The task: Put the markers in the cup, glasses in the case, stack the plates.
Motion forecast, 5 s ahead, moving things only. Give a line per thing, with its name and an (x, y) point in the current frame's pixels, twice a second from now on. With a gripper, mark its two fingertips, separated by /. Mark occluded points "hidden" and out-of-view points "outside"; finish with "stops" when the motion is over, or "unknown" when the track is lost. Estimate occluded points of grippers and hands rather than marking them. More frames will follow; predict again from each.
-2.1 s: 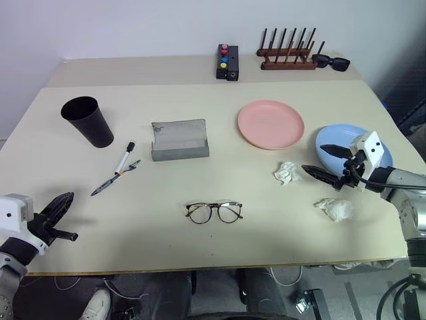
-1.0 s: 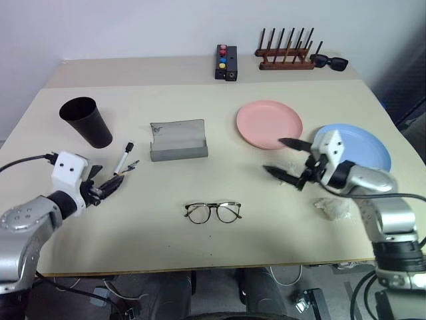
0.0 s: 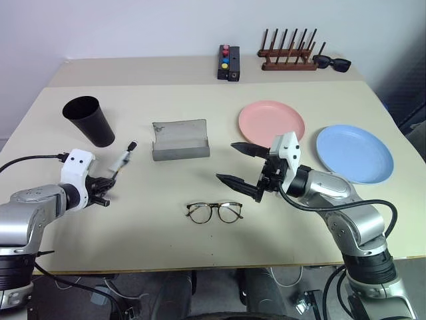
black cup: (87, 121) (87, 121) (87, 121) (87, 121) (87, 121) (90, 118) (105, 114) (101, 115) (93, 115) stops
clear pen: (116, 175) (122, 178) (51, 61) (59, 60) (71, 73) (99, 100) (105, 122) (102, 122) (97, 121) (96, 118) (98, 114)
white marker with black cap: (123, 155) (112, 150) stops
left gripper: (113, 179)/(116, 181) (118, 183)/(122, 185) (54, 79)/(58, 80) (62, 75)/(66, 75) (73, 88)/(78, 87) (89, 93)/(93, 94) (92, 97)/(96, 97) (90, 100)/(93, 100) (84, 101)/(87, 102) (81, 97)/(84, 96) (80, 93)/(84, 92)
right gripper: (216, 175)/(230, 145) (212, 176)/(225, 144) (208, 172)/(221, 141) (176, 142)/(194, 111) (171, 140)/(190, 110) (168, 143)/(188, 111) (168, 144)/(188, 112) (169, 145)/(188, 114) stops

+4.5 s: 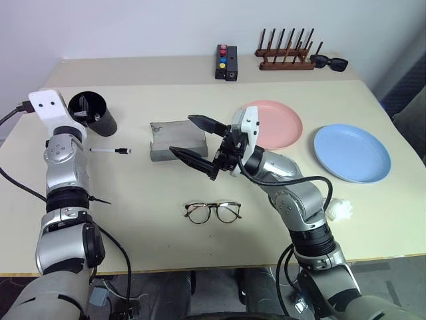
clear pen: (96, 118) (98, 114) (99, 111) (100, 108) (97, 109) (96, 109) (94, 110) (94, 110) hidden hidden hidden
white marker with black cap: (112, 150) (112, 150) (112, 150) (111, 150) (107, 152) (107, 152) (106, 155) (104, 145) (91, 63) (82, 71) (73, 80)
left gripper: (81, 97)/(84, 96) (80, 93)/(84, 92) (80, 90)/(83, 89) (81, 91)/(90, 93) (91, 106)/(120, 121) (106, 143)/(125, 160) (114, 151)/(126, 164) (115, 135)/(118, 139) (94, 48)/(99, 51) (81, 57)/(86, 59) (68, 66)/(74, 67)
right gripper: (168, 147)/(187, 117) (168, 147)/(187, 117) (168, 147)/(186, 117) (170, 148)/(188, 118) (178, 145)/(196, 115) (180, 144)/(199, 115) (181, 146)/(200, 117) (182, 149)/(201, 120) (180, 148)/(198, 117) (177, 145)/(195, 114) (173, 141)/(192, 111)

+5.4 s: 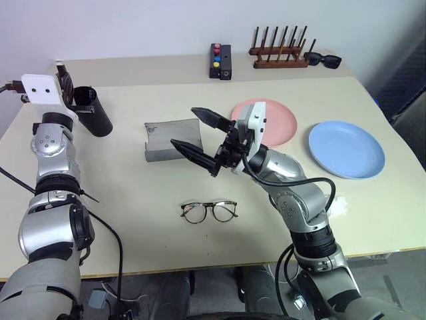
black cup: (87, 111) (87, 111) (87, 111) (87, 111) (87, 111) (87, 111) (87, 111) (88, 111) (91, 110) (96, 109) (96, 109)
clear pen: (94, 110) (94, 110) (94, 110) (94, 110) (94, 110) (94, 110) (94, 110) (95, 110) (98, 108) (102, 107) (102, 107)
grey glasses case: (174, 141) (174, 141) (174, 141) (174, 140) (179, 143) (196, 158) (200, 171) (200, 171) (203, 170) stops
left gripper: (61, 72)/(67, 72) (99, 98)/(106, 107) (137, 125)/(146, 143) (161, 147)/(170, 166) (170, 155)/(175, 163) (183, 171)/(189, 181) (189, 181)/(193, 192) (197, 177)/(197, 191) (210, 197)/(207, 213) (217, 202)/(213, 216) (216, 206)/(216, 211)
right gripper: (170, 139)/(190, 109) (179, 149)/(197, 118) (188, 159)/(203, 127) (193, 166)/(208, 133) (193, 167)/(210, 134) (194, 167)/(211, 135) (195, 167)/(211, 135) (206, 173)/(221, 141) (237, 195)/(250, 165) (240, 205)/(252, 174) (240, 208)/(251, 176)

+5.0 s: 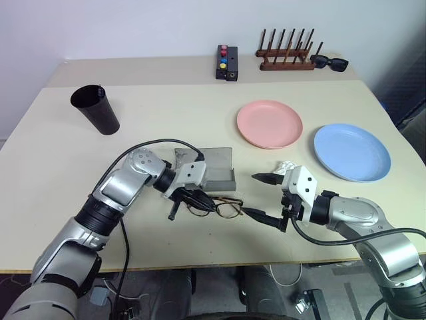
grey glasses case: (204, 170) (204, 170) (204, 173) (205, 173) (205, 177) (206, 183) (207, 189) stops
round-framed eyeglasses: (214, 206) (197, 155) (201, 175) (202, 179) hidden hidden hidden hidden hidden hidden hidden
pink plate: (270, 125) (270, 125) (270, 125) (270, 125) (270, 125) (270, 125) (270, 125) (270, 125) (272, 122) (296, 99) (352, 128)
left gripper: (216, 206)/(216, 211) (199, 154)/(200, 159) (203, 174)/(204, 179) (205, 158)/(206, 176) (204, 146)/(205, 162) (196, 165)/(196, 172) (192, 169)/(193, 174) (187, 161)/(190, 166) (200, 162)/(203, 167) (202, 158)/(205, 163) (215, 160)/(218, 165)
right gripper: (240, 208)/(251, 176) (241, 207)/(253, 177) (237, 209)/(249, 177) (234, 209)/(246, 178) (232, 206)/(244, 174) (231, 203)/(243, 172) (237, 184)/(251, 155) (246, 153)/(263, 127) (262, 142)/(270, 133) (286, 128)/(292, 123) (341, 153)/(346, 147)

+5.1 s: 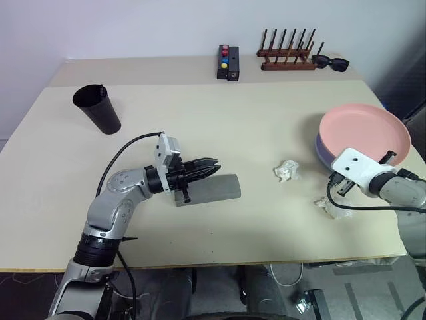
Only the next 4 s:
pink plate: (365, 137) (356, 150) (356, 151) (356, 151) (359, 152) (357, 151) (357, 151) stops
crumpled white tissue: (287, 171) (287, 171) (287, 171) (289, 168) (343, 134) (351, 154) (352, 154) (354, 155) (355, 156)
crumpled white tissue: (335, 208) (335, 208) (335, 208) (335, 208) (338, 209) (335, 208) (338, 200) (350, 163) (353, 143)
left gripper: (218, 161)/(222, 166) (217, 160)/(220, 166) (215, 158)/(218, 163) (216, 160)/(219, 166) (221, 159)/(224, 164) (230, 159)/(233, 165) (235, 164)/(238, 170) stops
right gripper: (353, 160)/(358, 153) (323, 174)/(341, 147) (273, 178)/(292, 158) (283, 170)/(290, 163) (342, 138)/(346, 135) (349, 165)/(357, 159) (328, 200)/(344, 187) (341, 163)/(354, 156) (346, 143)/(356, 139)

